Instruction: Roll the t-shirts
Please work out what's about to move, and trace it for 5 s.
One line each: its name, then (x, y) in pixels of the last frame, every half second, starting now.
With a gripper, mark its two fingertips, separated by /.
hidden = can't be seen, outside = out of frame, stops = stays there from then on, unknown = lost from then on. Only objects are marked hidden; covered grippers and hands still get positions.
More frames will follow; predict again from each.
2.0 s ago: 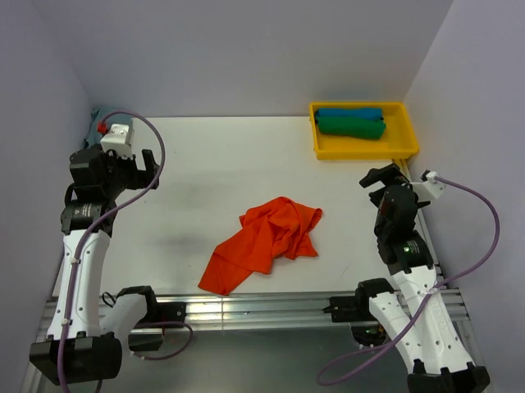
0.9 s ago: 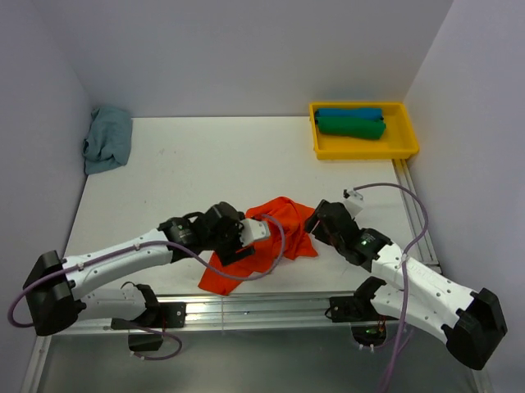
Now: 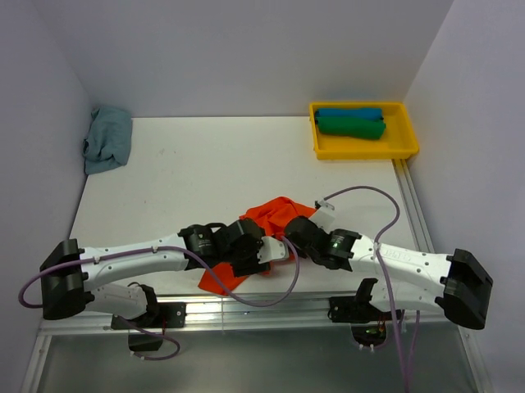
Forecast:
orange t-shirt: (263, 240) (265, 240) (267, 239) (270, 237) (273, 234) (274, 235) (273, 234) (273, 234) (271, 234) (261, 178) (248, 128)
robot's left gripper: (251, 248)/(254, 267) (268, 247)/(270, 263) (271, 259)/(274, 272) (271, 259)/(271, 259) (254, 194)/(254, 194) (269, 253)/(271, 265) (278, 273)/(278, 287) (282, 272)/(282, 276) (281, 234)/(281, 234) (203, 129)/(203, 129) (156, 64)/(156, 64)
robot's right gripper: (288, 242)/(290, 243) (307, 228)/(307, 228) (314, 222)/(314, 222) (315, 220)/(315, 220) (320, 187)/(320, 187) (318, 190)/(318, 190) (318, 198)/(318, 198) (317, 200)/(317, 200) (319, 189)/(319, 189) (322, 118)/(322, 118) (309, 70)/(309, 70)

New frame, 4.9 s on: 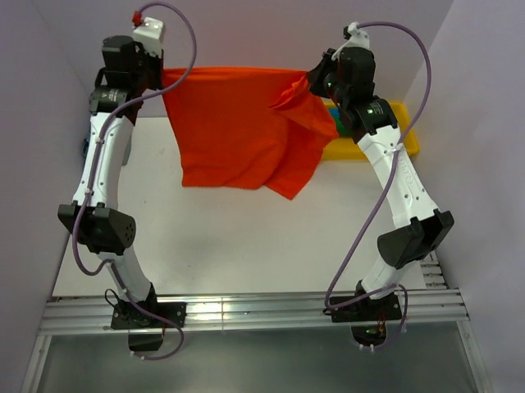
orange t-shirt: (248, 126) (253, 143) (245, 179) (238, 186) (237, 187) (236, 188) (236, 191) (237, 189) (239, 156) (238, 94) (232, 77)
robot's left gripper: (160, 70)/(160, 70) (158, 124)/(158, 124) (157, 196)/(157, 196) (159, 213)/(159, 213) (159, 213)/(159, 213) (158, 214)/(158, 214) (155, 223)/(155, 223) (152, 235)/(152, 235) (152, 139)/(152, 139) (137, 48)/(137, 48) (117, 11)/(117, 11)
robot's right gripper: (310, 74)/(310, 74) (309, 118)/(309, 118) (294, 194)/(294, 194) (287, 205)/(298, 207) (268, 239)/(280, 238) (282, 236)/(282, 236) (311, 233)/(311, 233) (332, 240)/(332, 240) (319, 123)/(319, 123) (324, 28)/(324, 28) outside

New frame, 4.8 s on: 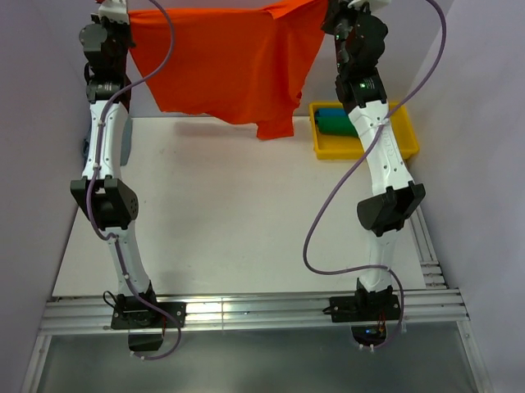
orange t-shirt: (231, 63) (233, 105) (235, 147) (236, 174) (235, 178) (233, 182) (232, 181) (231, 178) stops
robot's left gripper: (119, 14)/(119, 14) (134, 59)/(134, 59) (140, 138)/(140, 138) (151, 219)/(151, 219) (153, 232)/(153, 232) (153, 214)/(153, 214) (152, 204)/(152, 204) (152, 198)/(152, 198) (152, 196)/(152, 196) (150, 193)/(152, 194) (143, 186)/(154, 190)
robot's right gripper: outside (326, 62)/(326, 62) (333, 147)/(333, 147) (319, 224)/(319, 224) (310, 232)/(310, 232) (306, 200)/(306, 200) (302, 182)/(302, 182) (301, 175)/(301, 175) (295, 160)/(295, 160) (294, 168)/(294, 168) (295, 168)/(295, 168)

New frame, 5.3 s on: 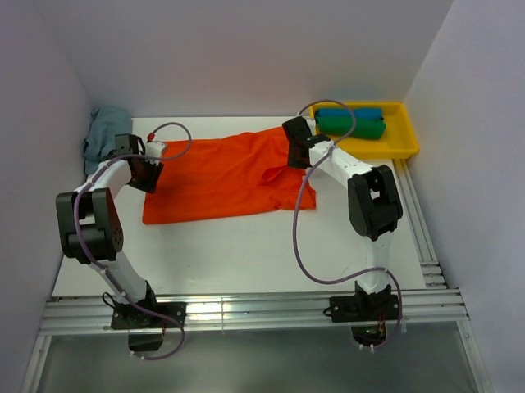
robot's left gripper: (146, 187)/(155, 190) (150, 194)/(154, 196) (150, 194)/(153, 196) (150, 196)/(153, 196) (151, 198)/(151, 198) (150, 194)/(150, 194) (148, 191)/(148, 191) (149, 190)/(149, 190) (149, 189)/(149, 189) (142, 186)/(156, 188) (137, 194)/(153, 199)
robot's right gripper: (298, 166)/(298, 166) (297, 166)/(297, 166) (297, 167)/(297, 167) (297, 167)/(297, 167) (297, 167)/(297, 167) (297, 167)/(297, 167) (300, 168)/(300, 168) (301, 166)/(301, 166) (297, 157)/(297, 157) (290, 159)/(304, 160) (304, 181)/(320, 187)

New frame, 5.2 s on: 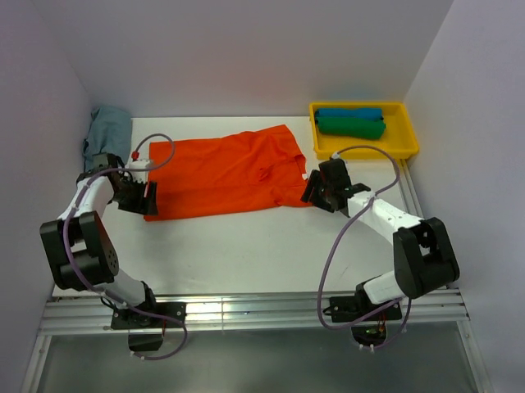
orange t-shirt: (230, 174) (230, 174) (230, 174) (230, 174) (230, 175) (232, 176) (234, 185) (237, 202) (236, 210) stops
robot's left gripper: (143, 210)/(158, 213) (147, 215)/(162, 217) (143, 215)/(157, 216) (147, 218)/(153, 218) (150, 218)/(150, 218) (149, 218)/(149, 218) (149, 228)/(149, 228) (148, 245)/(148, 245) (143, 250)/(150, 253) (128, 206)/(143, 210) (135, 169)/(150, 169)
robot's right gripper: (302, 198)/(317, 204) (297, 203)/(311, 210) (299, 203)/(312, 209) (303, 203)/(312, 208) (311, 205)/(312, 205) (317, 208)/(317, 208) (322, 214)/(322, 214) (324, 238)/(324, 238) (321, 253)/(331, 258) (316, 203)/(331, 211) (293, 143)/(306, 148)

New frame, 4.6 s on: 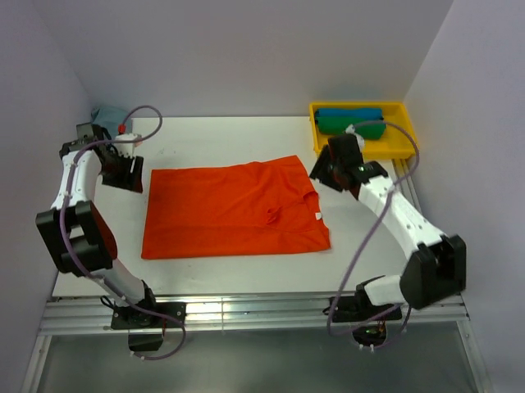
orange t-shirt: (236, 210) (236, 210) (236, 210) (236, 210) (236, 210) (236, 210) (236, 209) (236, 214) (236, 218) (236, 222) (236, 223)
robot's left gripper: (127, 188)/(142, 191) (139, 169)/(154, 168) (152, 168)/(164, 167) (156, 169)/(162, 168) (160, 170)/(160, 170) (159, 168)/(159, 168) (156, 166)/(156, 166) (154, 176)/(154, 176) (151, 185)/(151, 185) (150, 196)/(150, 196) (150, 203)/(150, 203)
robot's right gripper: (311, 175)/(326, 182) (290, 144)/(303, 148) (294, 150)/(307, 154) (291, 157)/(302, 161) (293, 159)/(298, 160) (297, 160)/(297, 160) (303, 155)/(303, 155) (309, 169)/(309, 169) (312, 180)/(312, 180) (312, 190)/(312, 190) (315, 193)/(315, 193)

